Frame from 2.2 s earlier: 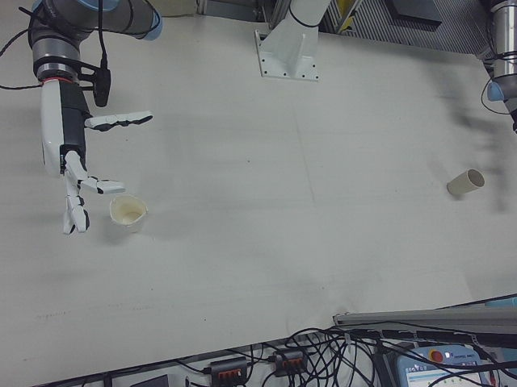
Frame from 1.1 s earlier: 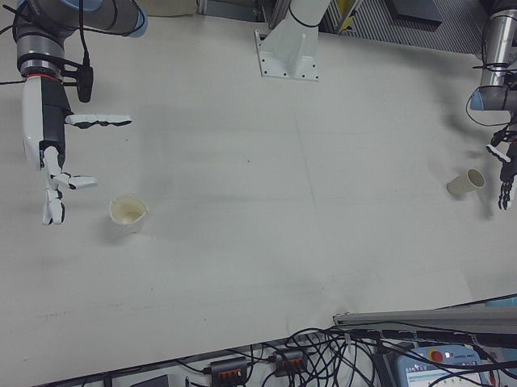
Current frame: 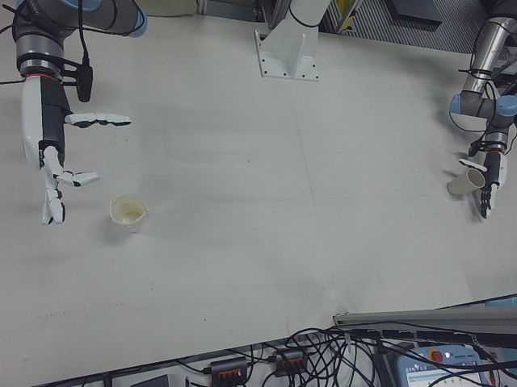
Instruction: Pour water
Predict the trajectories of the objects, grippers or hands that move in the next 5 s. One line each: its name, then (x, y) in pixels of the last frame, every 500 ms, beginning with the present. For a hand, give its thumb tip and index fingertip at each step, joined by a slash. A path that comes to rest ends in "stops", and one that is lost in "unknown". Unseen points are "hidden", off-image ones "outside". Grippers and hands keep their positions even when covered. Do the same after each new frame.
tall beige cup: (466, 182) (466, 182) (466, 182) (466, 182) (467, 182) (468, 182) (476, 174) (483, 169) stops
left robot hand: (130, 121)/(99, 177) (128, 118)/(96, 180) (125, 116)/(91, 183) (121, 115)/(84, 187) (118, 114)/(79, 188) (112, 113)/(72, 188) (79, 145)/(45, 198) (63, 168)/(35, 209) (92, 173)/(69, 223) (121, 178)/(102, 236) (142, 188)/(125, 241)
right robot hand: (460, 160)/(487, 211) (459, 160)/(486, 211) (457, 162)/(480, 207) (454, 166)/(470, 199) (452, 171)/(467, 194) (453, 176)/(468, 190) (460, 169)/(473, 182) (466, 164)/(477, 176) stops

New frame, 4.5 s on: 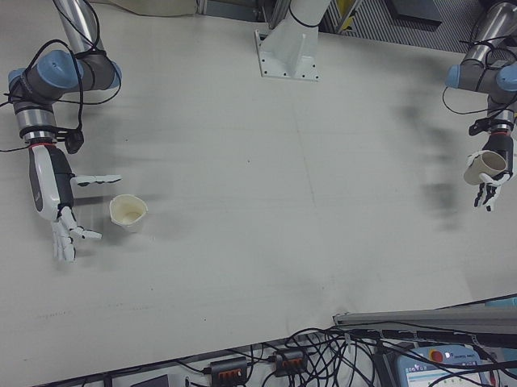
white paper cup: (128, 213) (128, 213) (134, 210) (151, 184) (183, 111) (223, 70) (280, 103) (338, 136) (317, 110) hidden hidden
tall beige cup: (485, 168) (485, 168) (486, 167) (472, 164) (424, 158) (385, 153) (369, 150) (352, 147) (351, 147) (417, 162) (478, 176)
left robot hand: (120, 177)/(101, 236) (141, 188)/(124, 240) (147, 193)/(138, 229) (157, 172)/(155, 195) (194, 96)/(193, 127) (235, 53)/(236, 89) (285, 90)/(290, 122) (335, 127)/(345, 156) (313, 103)/(324, 140) outside outside
right robot hand: (468, 162)/(480, 175) (468, 162)/(480, 175) (469, 162)/(481, 174) (455, 159)/(466, 171) (408, 152)/(414, 163) (370, 146)/(373, 158) (355, 142)/(357, 157) (340, 138)/(340, 156) (339, 137)/(338, 148) (403, 154)/(406, 165) (462, 169)/(471, 181)

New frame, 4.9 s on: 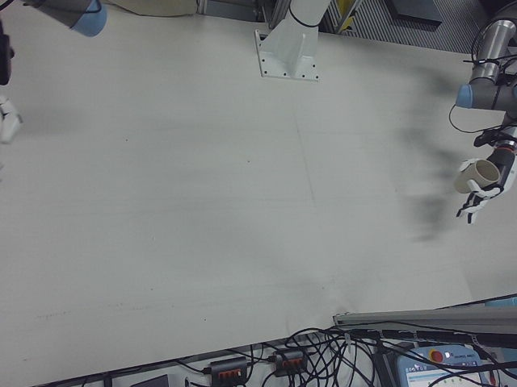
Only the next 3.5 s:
tall beige cup: (477, 176) (488, 175) (500, 174) (501, 174) (491, 176) (483, 177) (476, 179) (472, 180)
left robot hand: outside outside (49, 200)/(23, 257) (45, 197)/(17, 258) (36, 190)/(5, 259) (29, 187)/(0, 260) (25, 188)/(0, 260) (23, 189)/(0, 260)
right robot hand: (460, 169)/(469, 181) (472, 170)/(482, 181) (483, 170)/(494, 180) (485, 166)/(494, 181) (478, 157)/(483, 182) (474, 153)/(480, 189) (472, 153)/(486, 201) (471, 153)/(490, 209)

